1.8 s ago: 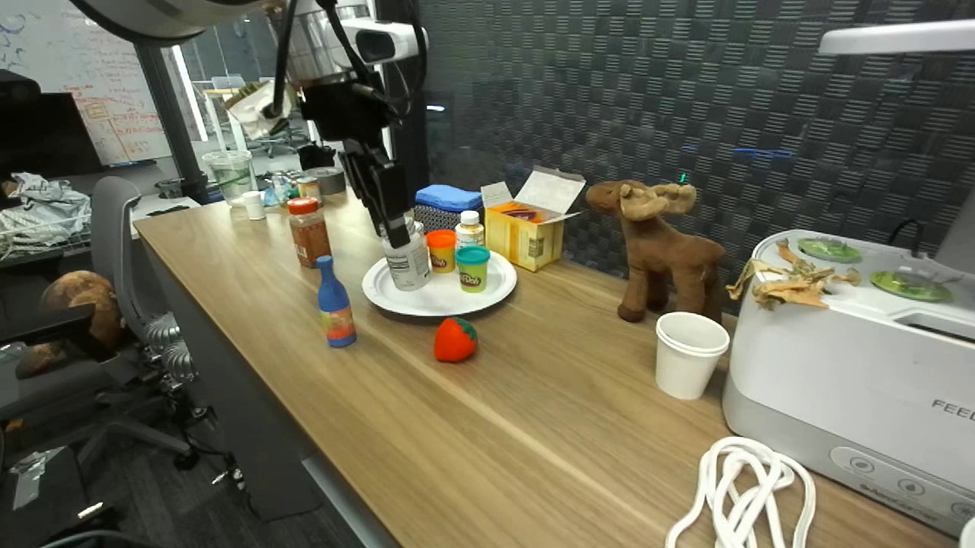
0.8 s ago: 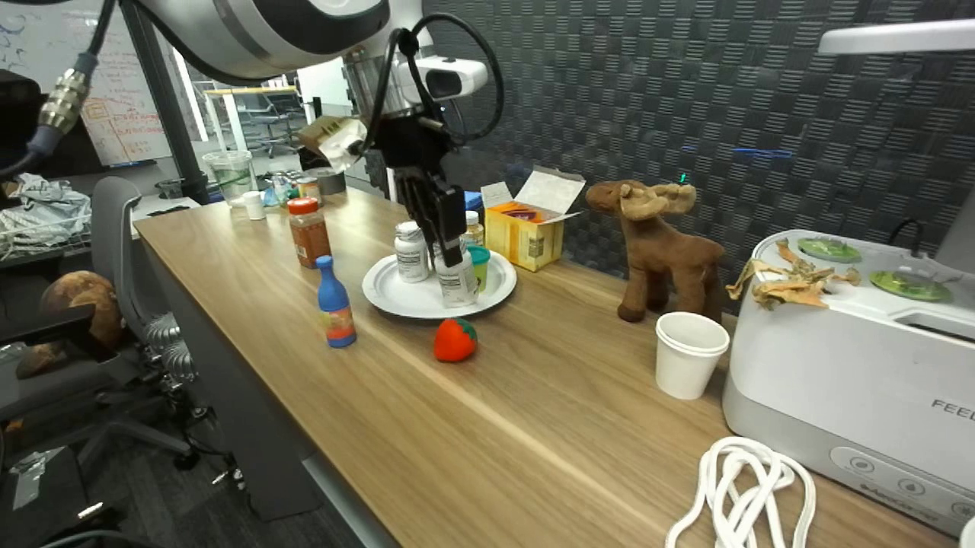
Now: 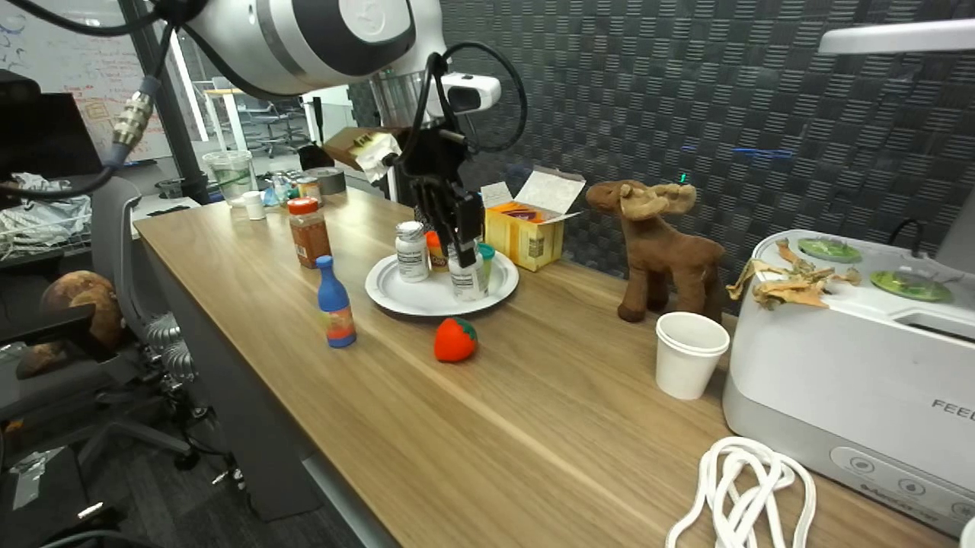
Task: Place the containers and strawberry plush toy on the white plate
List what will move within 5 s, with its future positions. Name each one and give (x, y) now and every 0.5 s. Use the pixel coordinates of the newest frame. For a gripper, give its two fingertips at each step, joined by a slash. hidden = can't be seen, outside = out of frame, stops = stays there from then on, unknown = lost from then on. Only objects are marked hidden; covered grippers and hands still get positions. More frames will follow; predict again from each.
spice jar with red lid: (309, 233) (309, 233) (309, 233) (309, 233) (309, 233) (309, 233) (309, 233) (309, 233) (313, 227) (323, 212) (338, 212)
gripper: (468, 265)/(452, 255) (461, 260)/(433, 245) (383, 202)/(353, 198) (334, 173)/(303, 174) (318, 187)/(288, 183) (311, 197)/(282, 189) (312, 205)/(284, 196) (307, 210)/(291, 205) (308, 210)/(291, 205) (319, 186)/(302, 183) (332, 182)/(316, 179)

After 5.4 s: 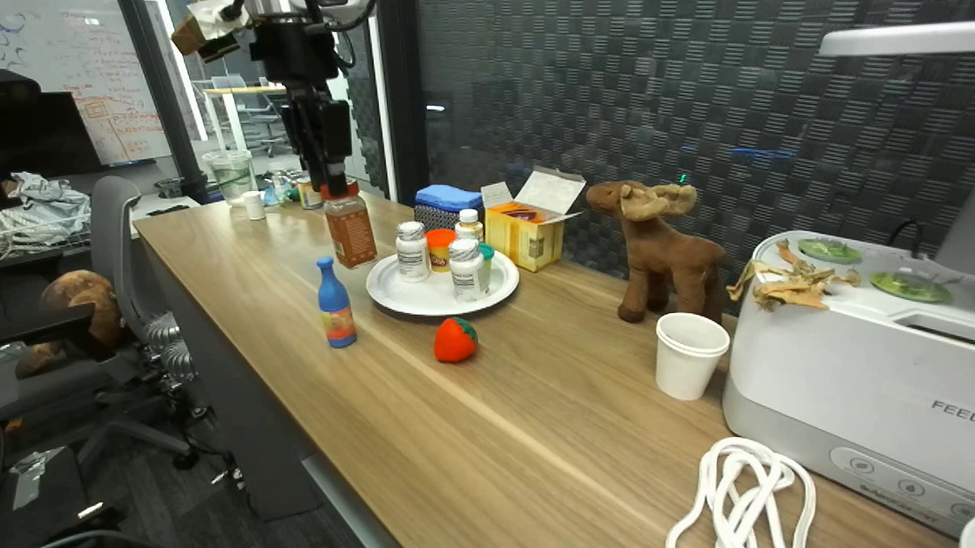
spice jar with red lid: (349, 225) (372, 237) (396, 249) (407, 256) (420, 253) (429, 250) (436, 249) (443, 248) stops
gripper: (341, 194)/(326, 190) (365, 209)/(350, 206) (389, 228)/(374, 222) (398, 230)/(382, 224) (412, 228)/(396, 222) (431, 230)/(415, 223) (447, 224)/(431, 217) (443, 219)/(424, 212) (444, 192)/(411, 184) (405, 183)/(377, 179) (362, 205)/(345, 193)

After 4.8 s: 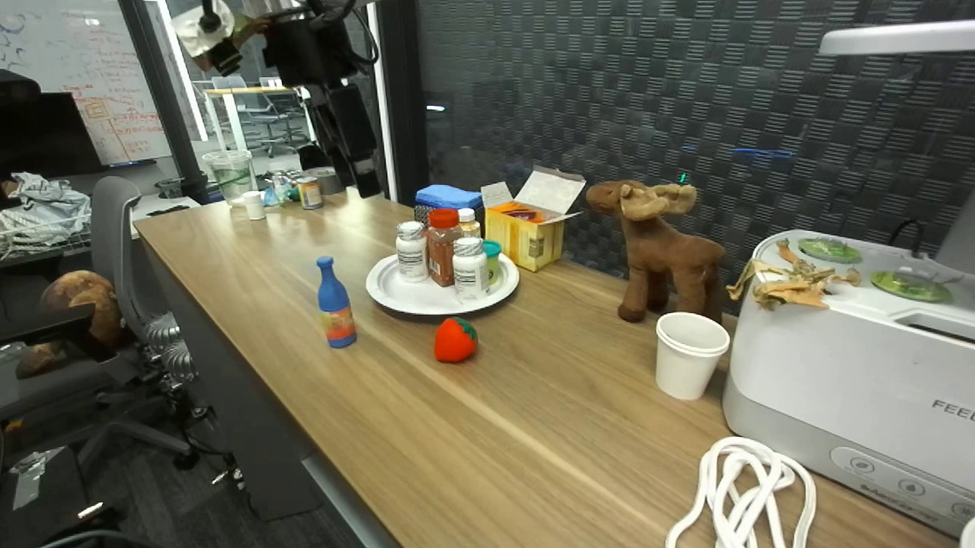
blue toy bottle: (335, 304) (335, 304) (335, 304) (335, 304) (334, 304) (340, 292) (364, 262) (387, 256) (406, 252) (403, 256) (403, 259)
gripper: (373, 194)/(352, 186) (348, 226)/(338, 207) (332, 263)/(332, 232) (323, 282)/(325, 253) (321, 287)/(322, 278) (320, 282)/(320, 274) (355, 219)/(352, 215) (382, 215)/(378, 211) (400, 231)/(396, 227) (395, 237)/(390, 233) (398, 241)/(393, 236)

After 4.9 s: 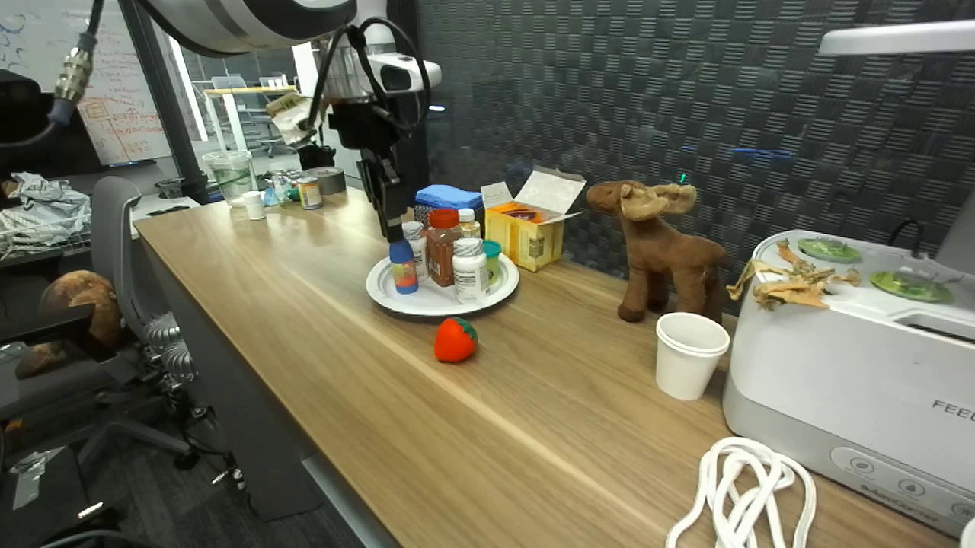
gripper: (397, 241)/(392, 236) (406, 242)/(401, 238) (411, 247)/(402, 239) (423, 227)/(401, 209) (434, 181)/(407, 169) (415, 232)/(369, 216) (404, 289)/(344, 265) (444, 314)/(374, 300) (459, 336)/(391, 323) (466, 350)/(401, 334) (479, 346)/(417, 327)

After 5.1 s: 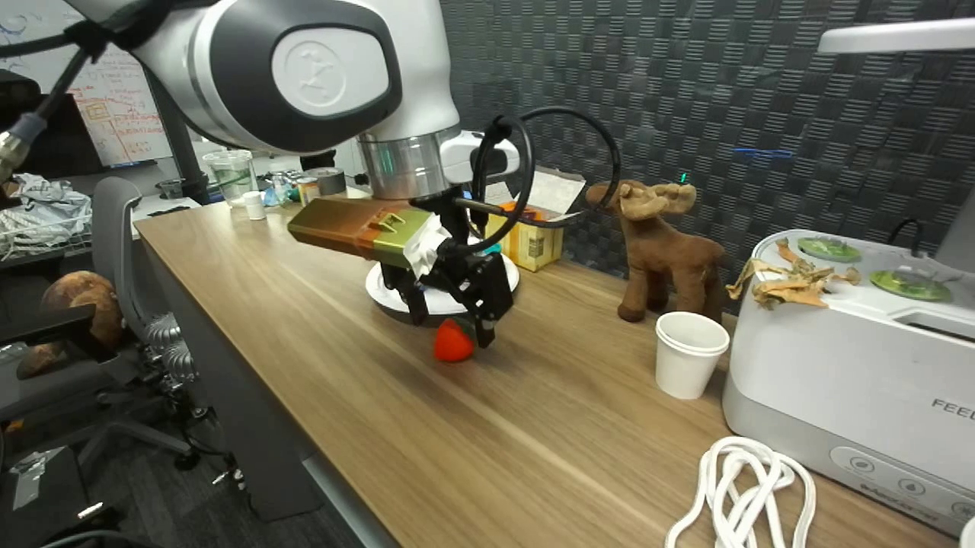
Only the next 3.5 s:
strawberry plush toy: (454, 339) (452, 339) (451, 326) (415, 276) (408, 278) (416, 280) (428, 280) (439, 280)
gripper: (484, 343)/(422, 324) (476, 344)/(441, 330) (473, 331)/(442, 320) (437, 277)/(407, 270) (426, 272)/(396, 266) (439, 266)/(384, 255) (437, 249)/(377, 241) (358, 160)/(292, 157)

